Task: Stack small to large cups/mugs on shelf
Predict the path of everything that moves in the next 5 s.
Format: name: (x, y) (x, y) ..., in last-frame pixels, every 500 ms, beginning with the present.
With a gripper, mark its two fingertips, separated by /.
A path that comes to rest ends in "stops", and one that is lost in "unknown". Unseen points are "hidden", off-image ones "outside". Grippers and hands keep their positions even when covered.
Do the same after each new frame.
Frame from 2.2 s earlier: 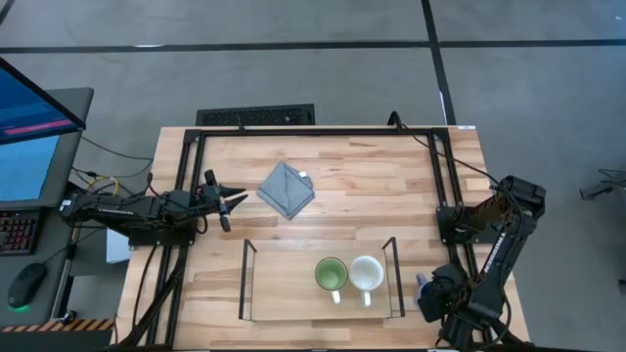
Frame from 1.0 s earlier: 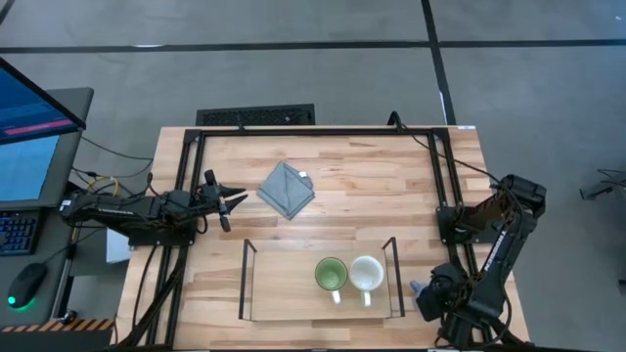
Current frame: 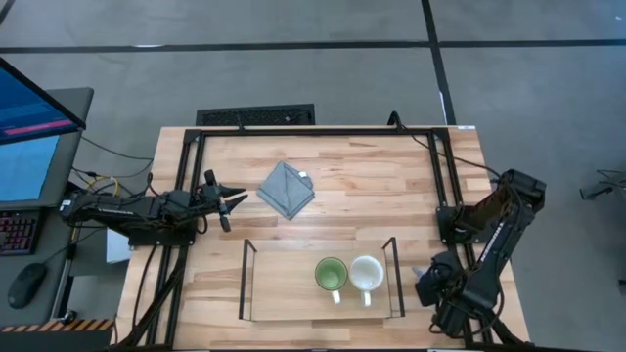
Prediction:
blue mug: (429, 281) (423, 266) (417, 251) (409, 237) (401, 219) (390, 198) (360, 183) (337, 176) (333, 185) (330, 196) (328, 204)
robot's left gripper: (246, 190)/(248, 194) (246, 190)/(248, 194) (247, 193)/(249, 197) (248, 194)/(249, 199) (248, 196)/(249, 201) (248, 196)/(249, 201) (248, 196)/(249, 201) (249, 200)/(250, 204) stops
robot's right gripper: (445, 282)/(445, 282) (445, 269)/(445, 269) (436, 252)/(436, 252) (423, 236)/(423, 236) (414, 218)/(414, 218) (408, 195)/(408, 195) (374, 177)/(374, 177) (347, 165)/(347, 165) (342, 176)/(342, 176) (335, 185)/(335, 185) (335, 191)/(335, 191)

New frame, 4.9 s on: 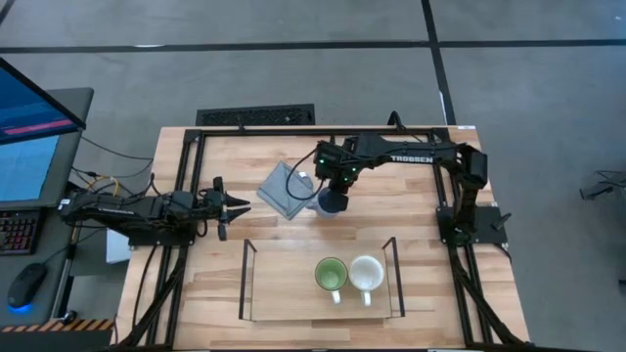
robot's right gripper: (333, 190)/(333, 190) (337, 197)/(337, 197) (334, 198)/(334, 198) (332, 198)/(333, 196) (332, 197)/(333, 196) (332, 195)/(333, 193) (332, 197)/(333, 192) (326, 197)/(328, 189) (319, 196)/(321, 186) (315, 197)/(317, 186) (309, 198)/(310, 187)

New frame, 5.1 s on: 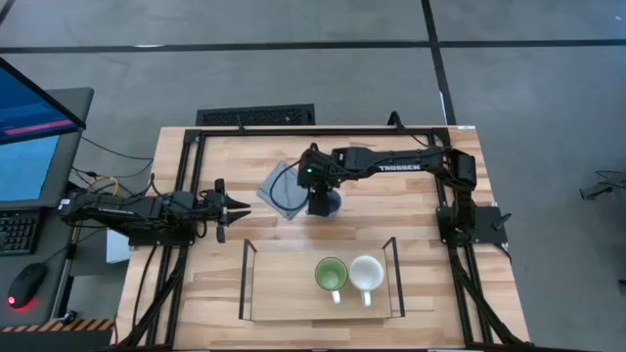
robot's right gripper: (308, 197)/(309, 186) (311, 196)/(312, 184) (328, 197)/(330, 185) (342, 177)/(347, 165) (359, 182)/(366, 171) (356, 192)/(362, 182) (349, 209)/(353, 198) (339, 212)/(342, 201) (332, 204)/(335, 193) (331, 196)/(334, 185) (346, 183)/(351, 170)

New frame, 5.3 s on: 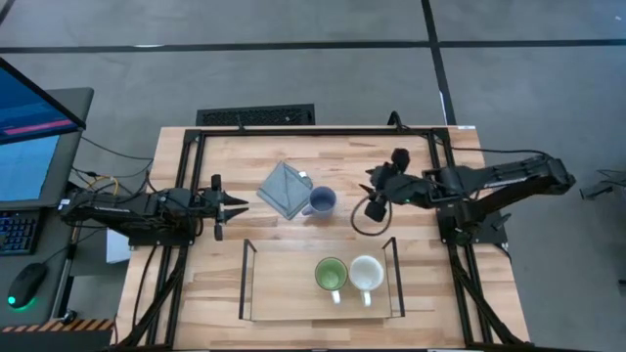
robot's right gripper: (359, 183)/(366, 171) (372, 188)/(378, 177) (374, 194)/(379, 183) (377, 191)/(382, 180) (381, 190)/(386, 181) (383, 188)/(387, 178) (386, 187)/(391, 177) (392, 184)/(396, 174) stops

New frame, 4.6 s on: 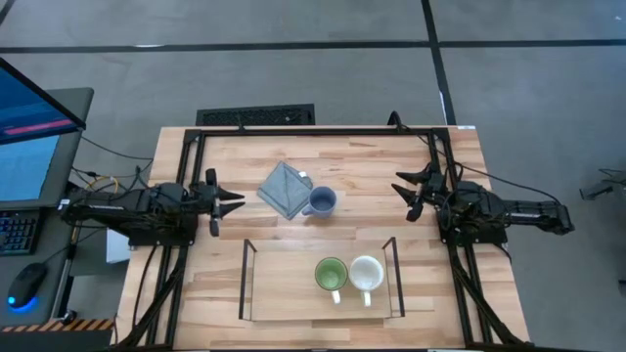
robot's left gripper: (245, 197)/(245, 202) (244, 195)/(245, 204) (243, 190)/(245, 204) (247, 197)/(248, 212) (260, 197)/(260, 212) (278, 189)/(274, 204) (295, 183)/(290, 197) (312, 181)/(308, 194) (317, 176)/(315, 189) stops

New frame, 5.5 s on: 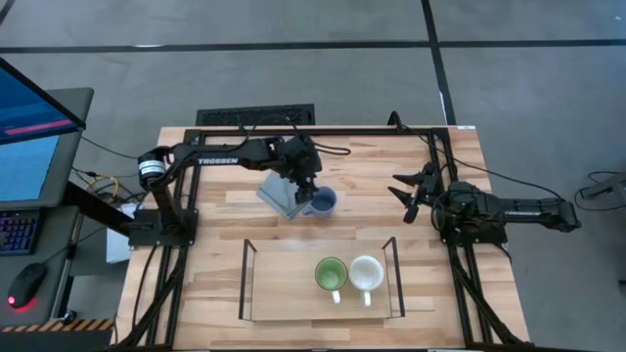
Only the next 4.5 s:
blue mug: (321, 201) (321, 201) (319, 200) (315, 202) (314, 202) (314, 201) (313, 201) (313, 201) (313, 198) (311, 190)

